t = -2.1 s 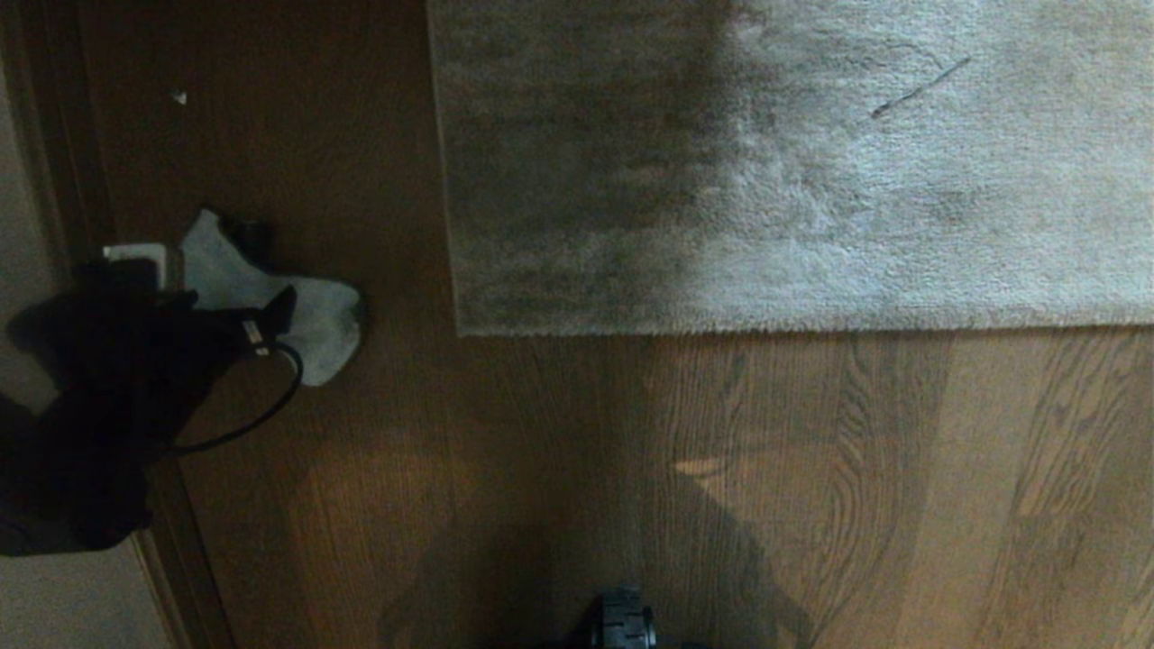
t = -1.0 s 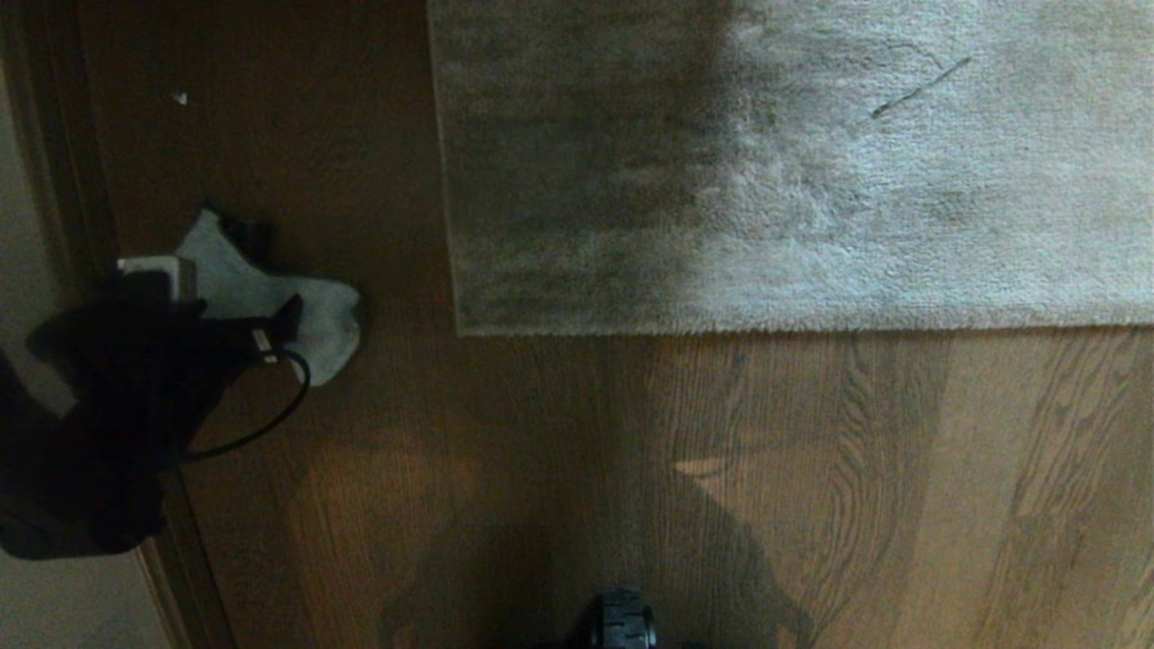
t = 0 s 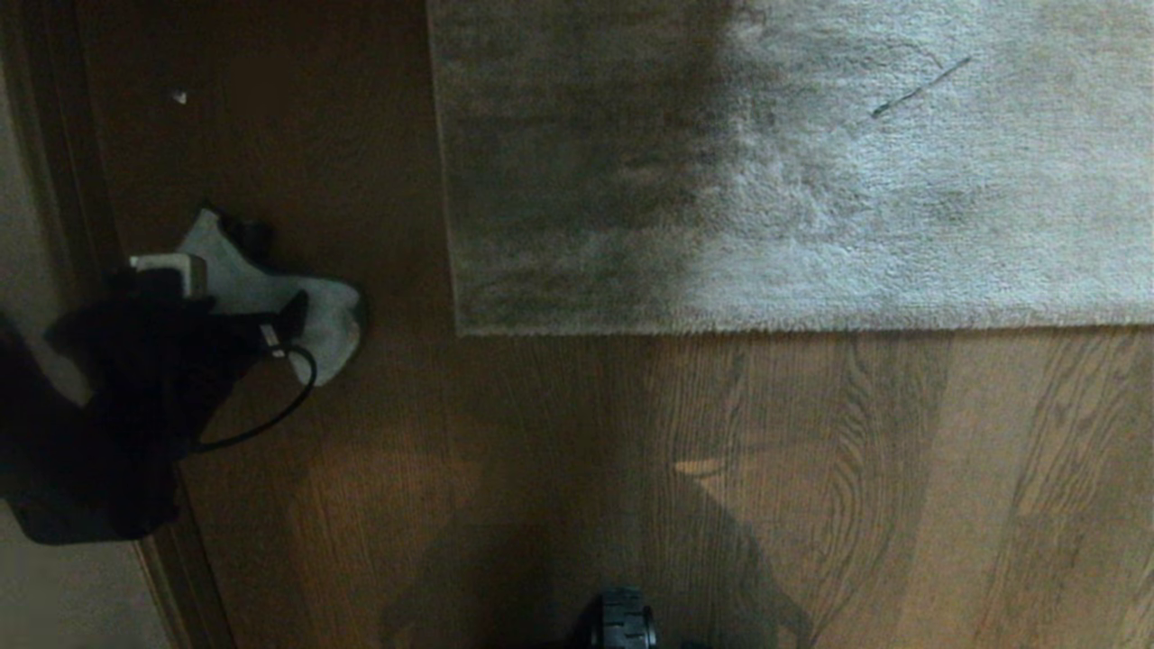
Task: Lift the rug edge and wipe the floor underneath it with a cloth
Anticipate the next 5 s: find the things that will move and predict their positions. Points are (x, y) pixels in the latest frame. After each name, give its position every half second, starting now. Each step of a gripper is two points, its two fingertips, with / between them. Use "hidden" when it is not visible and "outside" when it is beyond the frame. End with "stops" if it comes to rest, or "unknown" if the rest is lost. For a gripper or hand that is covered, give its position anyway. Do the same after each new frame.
grey and black cloth: (267, 297) (267, 297) (267, 297) (265, 296) (265, 296) (267, 297) (267, 297) (268, 305) (273, 331) (256, 380) (223, 434)
robot's left gripper: (209, 307)/(301, 297) (211, 301)/(303, 291) (227, 301)/(292, 294) (258, 298)/(261, 297) (252, 296)/(256, 295) (250, 306)/(254, 306) (239, 295)/(243, 295) (226, 317)/(230, 316) (219, 354)/(224, 354) (186, 405)/(191, 405) (134, 477)/(140, 476)

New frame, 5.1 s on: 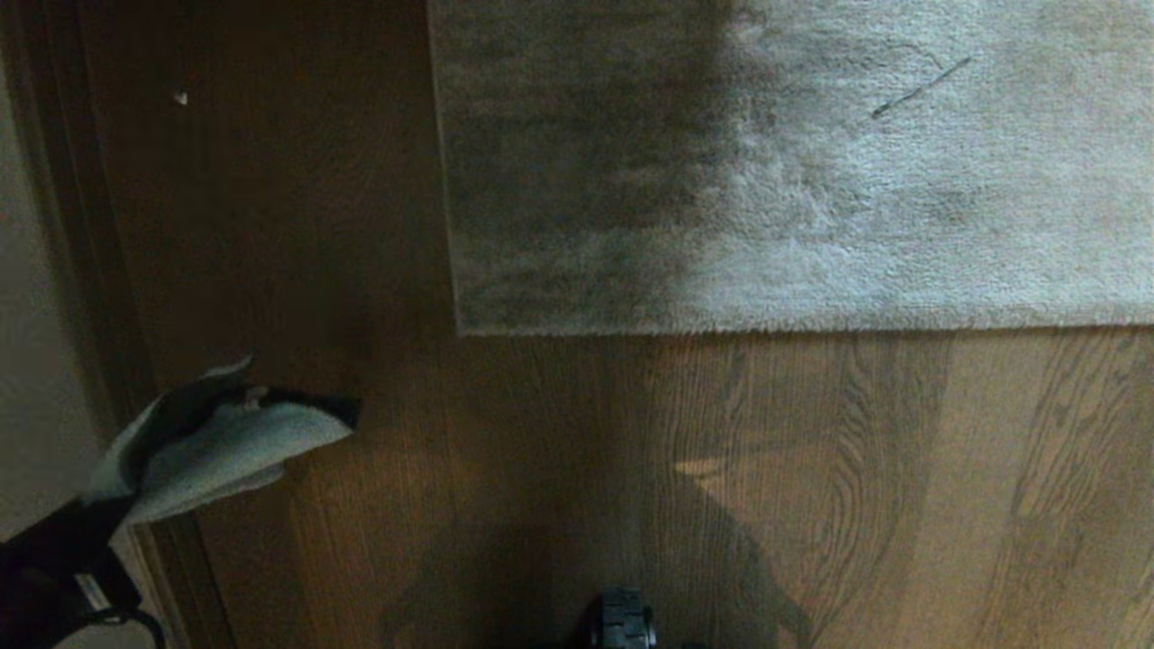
grey and black cloth: (218, 442) (199, 503) (184, 555) (190, 566) (197, 576) stops
robot's left gripper: (128, 487)/(134, 487) (97, 564)/(104, 564) (60, 645)/(67, 645) outside outside outside stops

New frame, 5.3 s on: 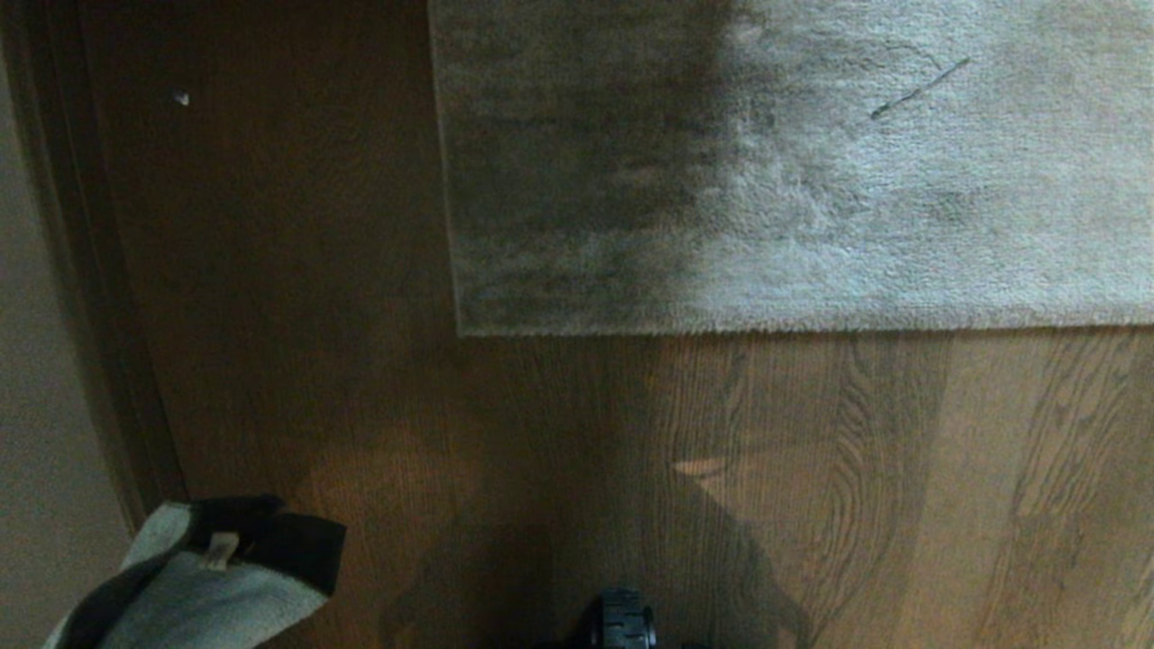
robot's right gripper: outside outside outside outside (1083, 607)/(1084, 605) (936, 556)/(936, 554) (831, 531)/(832, 529) (835, 552)/(836, 550) (796, 555)/(796, 553) (731, 499)/(732, 498) (678, 461)/(680, 461)

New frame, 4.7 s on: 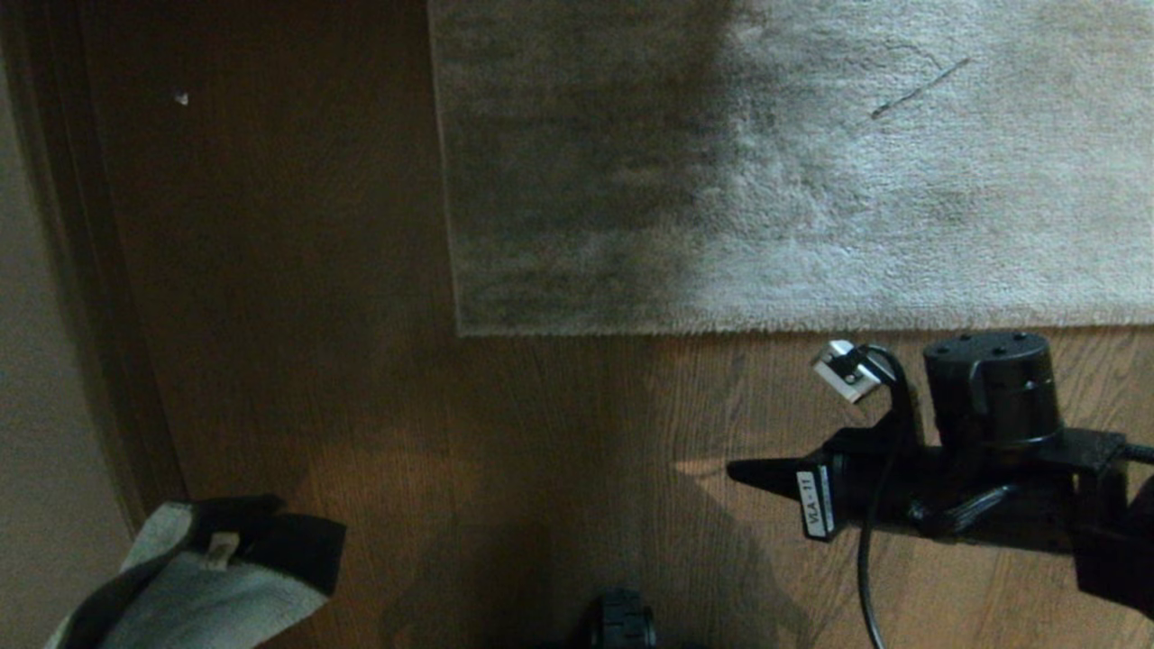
robot's right gripper: (707, 472)/(708, 471) (658, 456)/(659, 456) (662, 428)/(664, 428) (681, 421)/(682, 420) (643, 378)/(645, 378) (638, 392)/(639, 392) (639, 386)/(673, 412) (640, 365)/(675, 422) (617, 332)/(652, 391) (593, 323)/(636, 373) (569, 337)/(616, 383)

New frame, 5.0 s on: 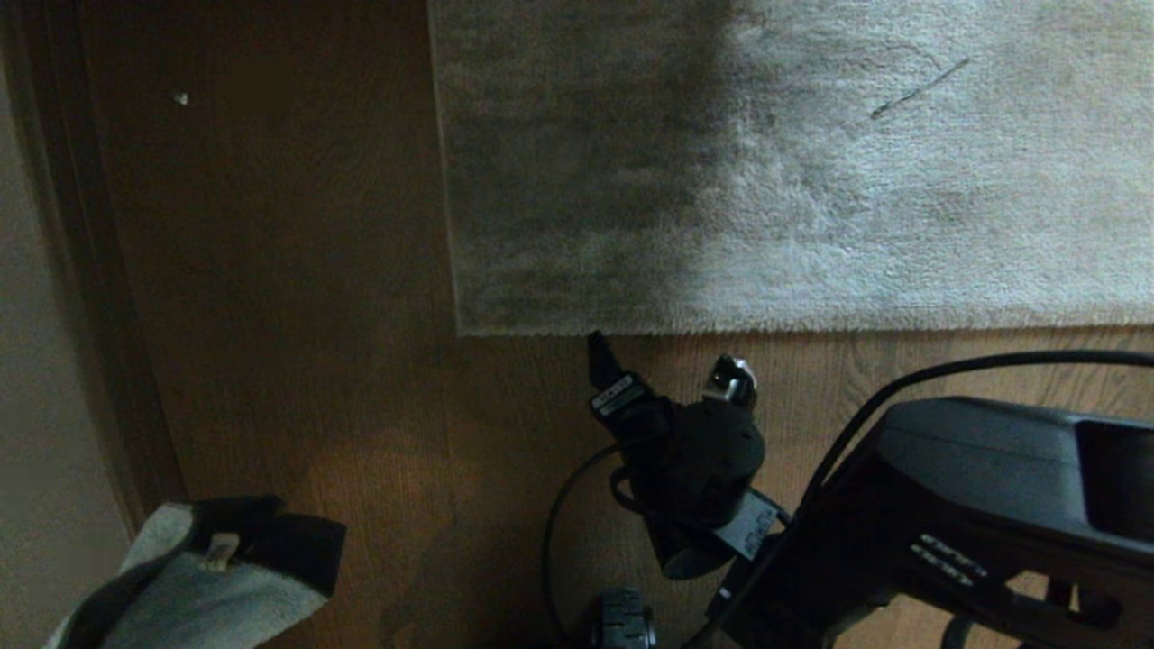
robot's right gripper: (569, 337)/(616, 383) (552, 345)/(603, 387) (546, 349)/(597, 389) (531, 331)/(581, 371) (543, 321)/(590, 361) (555, 293)/(598, 334) (563, 259)/(603, 303) (567, 230)/(607, 279) (552, 211)/(596, 267) (501, 197)/(560, 257) (492, 185)/(555, 248)

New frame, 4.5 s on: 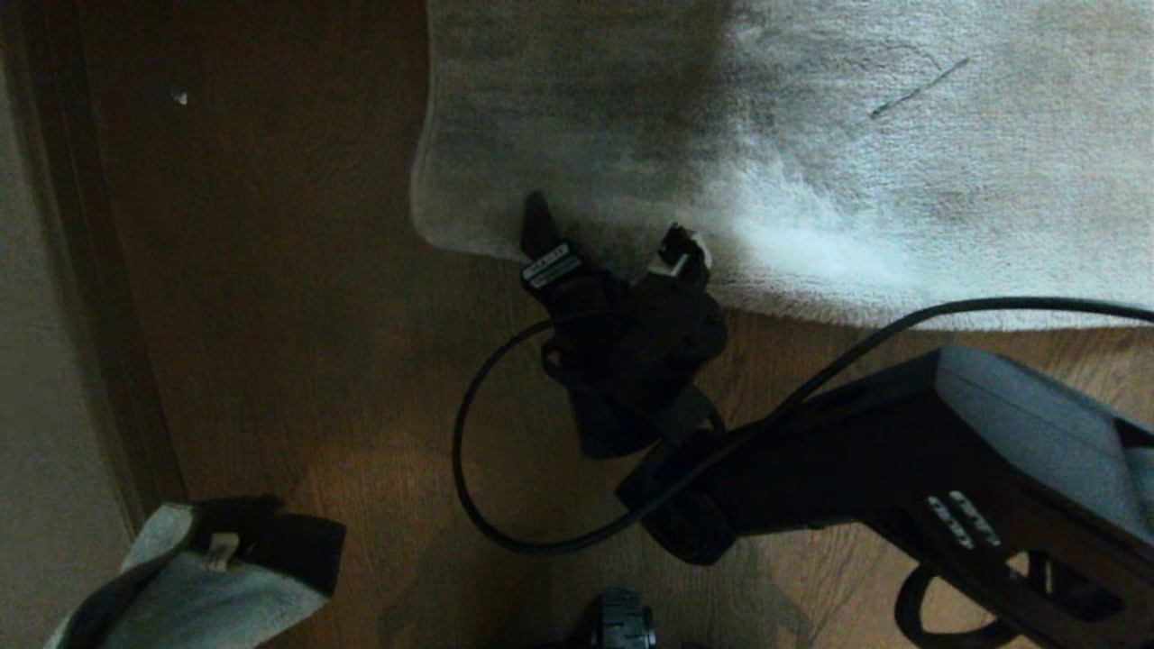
robot's right gripper: (500, 196)/(560, 256) (491, 187)/(555, 249) (478, 187)/(562, 234) (468, 152)/(556, 205) (424, 153)/(516, 217) (419, 183)/(508, 240) (447, 219)/(516, 278) (489, 206)/(522, 279) (502, 206)/(528, 280) (512, 210)/(534, 283) (528, 234)/(537, 271)

